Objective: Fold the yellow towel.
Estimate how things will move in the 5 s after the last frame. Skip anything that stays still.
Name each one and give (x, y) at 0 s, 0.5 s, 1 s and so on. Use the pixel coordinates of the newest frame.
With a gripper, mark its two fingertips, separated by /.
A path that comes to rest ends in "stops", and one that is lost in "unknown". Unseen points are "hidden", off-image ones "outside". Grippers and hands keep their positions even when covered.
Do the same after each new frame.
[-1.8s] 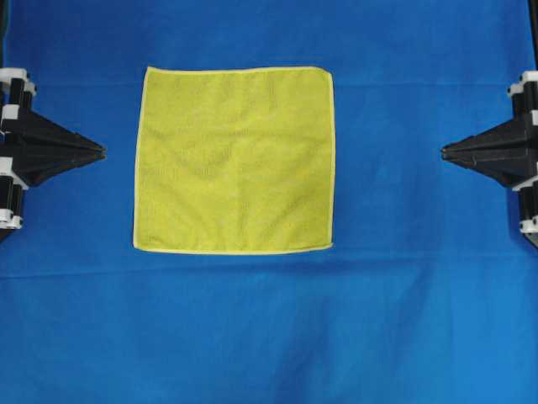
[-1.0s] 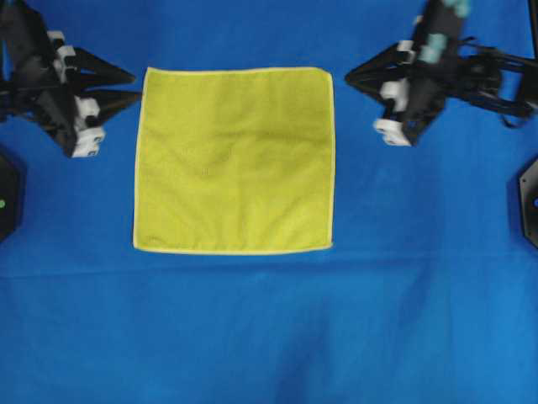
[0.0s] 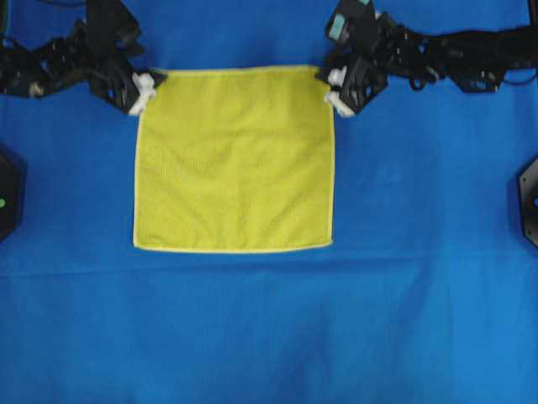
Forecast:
yellow towel: (235, 159) (233, 162) (232, 164) (230, 174) (229, 192) (229, 196) (230, 196) (230, 196) (230, 195) (230, 194) (241, 186)
robot's left gripper: (144, 41)/(172, 75) (155, 56)/(159, 61) (158, 44)/(162, 49) (156, 116)/(158, 122) (155, 209)/(155, 216) (153, 230)/(153, 237) (158, 208)/(155, 255) (160, 153)/(165, 195) (150, 125)/(162, 159) (149, 143)/(151, 149) (161, 146)/(163, 153)
robot's right gripper: (315, 82)/(332, 51) (319, 76)/(326, 64) (319, 62)/(326, 49) (320, 111)/(326, 97) (318, 191)/(322, 176) (319, 212)/(322, 197) (313, 236)/(320, 188) (313, 184)/(326, 141) (310, 167)/(326, 129) (313, 164)/(318, 150) (317, 157)/(322, 143)

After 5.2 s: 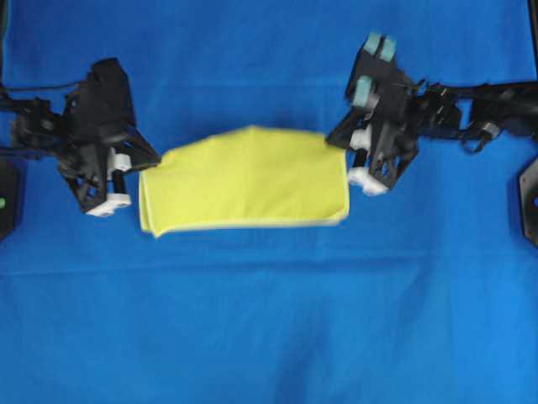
yellow towel: (248, 180) (268, 165) (289, 151) (313, 140) (357, 145) (359, 155) (326, 163) (313, 164) (305, 164) stops
robot's left gripper: (165, 158)/(166, 166) (166, 174)/(167, 183) (245, 227)/(243, 237) (323, 252)/(322, 262) (376, 260)/(375, 269) (378, 262)/(377, 271) (298, 259)/(297, 267) (299, 251)/(297, 273) (289, 231)/(286, 280) (229, 195)/(222, 251) (136, 105)/(137, 162)
robot's right gripper: (324, 149)/(329, 134) (336, 127)/(341, 111) (342, 42)/(350, 27) (304, 17)/(313, 2) (351, 26)/(360, 11) (364, 41)/(373, 27) (292, 57)/(300, 44) (288, 65)/(298, 46) (285, 67)/(304, 29) (332, 81)/(350, 36) (408, 111)/(423, 65)

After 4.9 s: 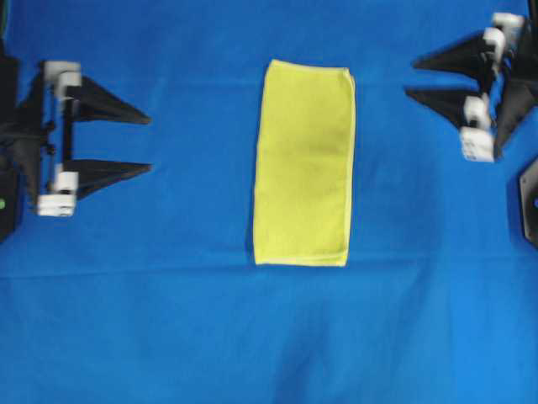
yellow towel: (304, 164) (304, 164) (304, 164) (304, 162) (304, 160) (302, 160) (302, 154) (301, 175) (299, 198) (298, 202) (298, 202)
robot's left gripper: (151, 114)/(150, 172) (137, 107)/(139, 162) (174, 60)/(187, 110) (250, 46)/(268, 85) (270, 50)/(285, 80) (273, 59)/(277, 65) (277, 44)/(281, 51) (269, 96)/(271, 104) (264, 210)/(264, 219) (261, 220)/(261, 229) (268, 214)/(266, 256)
robot's right gripper: (401, 103)/(417, 55) (404, 113)/(419, 67) (369, 80)/(391, 41) (336, 86)/(357, 53) (333, 84)/(351, 58) (338, 79)/(346, 67) (339, 62)/(348, 49) (334, 107)/(341, 92) (331, 210)/(335, 193) (325, 223)/(328, 206) (322, 239)/(329, 194)

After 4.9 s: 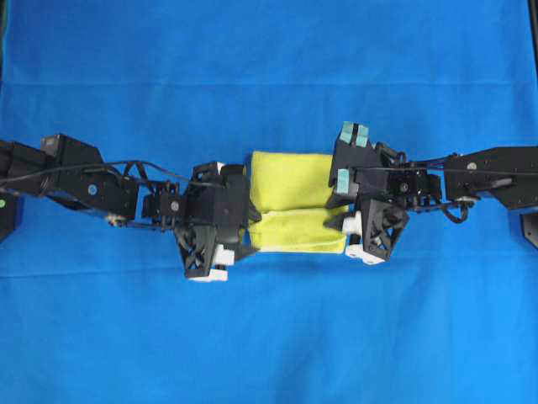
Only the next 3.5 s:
robot's left gripper: (269, 213)/(267, 251) (250, 222)/(245, 264) (175, 208)/(165, 253) (100, 180)/(91, 223) (86, 173)/(79, 215) stops
robot's right gripper: (322, 234)/(329, 197) (336, 255)/(337, 208) (394, 230)/(390, 176) (451, 203)/(448, 151) (447, 201)/(446, 153) stops

